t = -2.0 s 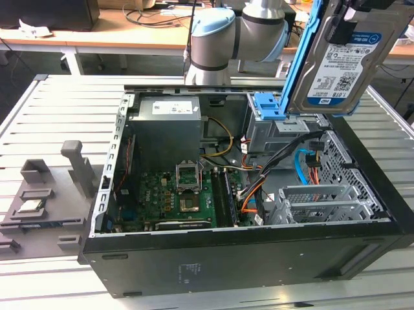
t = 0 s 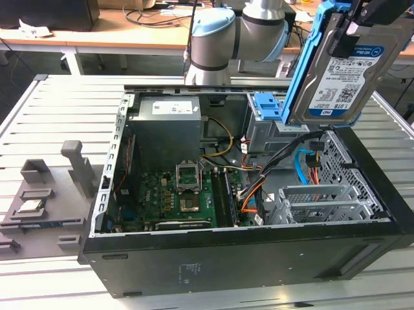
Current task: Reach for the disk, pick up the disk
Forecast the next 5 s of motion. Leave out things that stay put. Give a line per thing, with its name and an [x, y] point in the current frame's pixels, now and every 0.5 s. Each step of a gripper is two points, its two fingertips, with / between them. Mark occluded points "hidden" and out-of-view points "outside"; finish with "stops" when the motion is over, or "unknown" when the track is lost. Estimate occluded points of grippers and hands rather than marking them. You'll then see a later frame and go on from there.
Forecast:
hard disk in blue caddy: [345, 67] [350, 74] [353, 80] [356, 85] [359, 88] [361, 92] [365, 98] [368, 103] [371, 108] [374, 113] [375, 119]
black two-finger gripper: [340, 55]/[337, 48] [345, 62]/[342, 55] [350, 69]/[346, 62] [354, 75]/[350, 67] [356, 78]/[353, 70] [359, 82]/[355, 74] [364, 88]/[360, 80] [368, 94]/[363, 85] [372, 99]/[367, 90] [375, 105]/[371, 96] [376, 111]/[371, 102]

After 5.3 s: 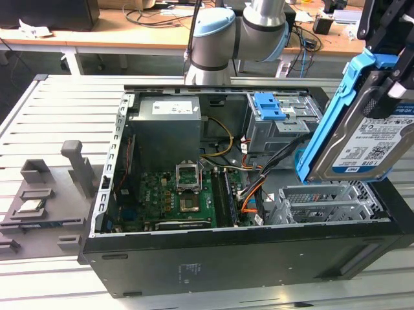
hard disk in blue caddy: [375, 123] [373, 128] [371, 133] [368, 138] [366, 142] [364, 147] [362, 150] [360, 154] [356, 154] [354, 154] [351, 153]
black two-finger gripper: [376, 116]/[372, 107] [374, 121]/[369, 112] [371, 127]/[366, 118] [368, 132]/[364, 123] [365, 138]/[361, 129] [363, 142]/[358, 133] [361, 146]/[356, 137] [358, 150]/[354, 141] [354, 151]/[350, 142] [351, 151]/[347, 142] [348, 150]/[345, 141]

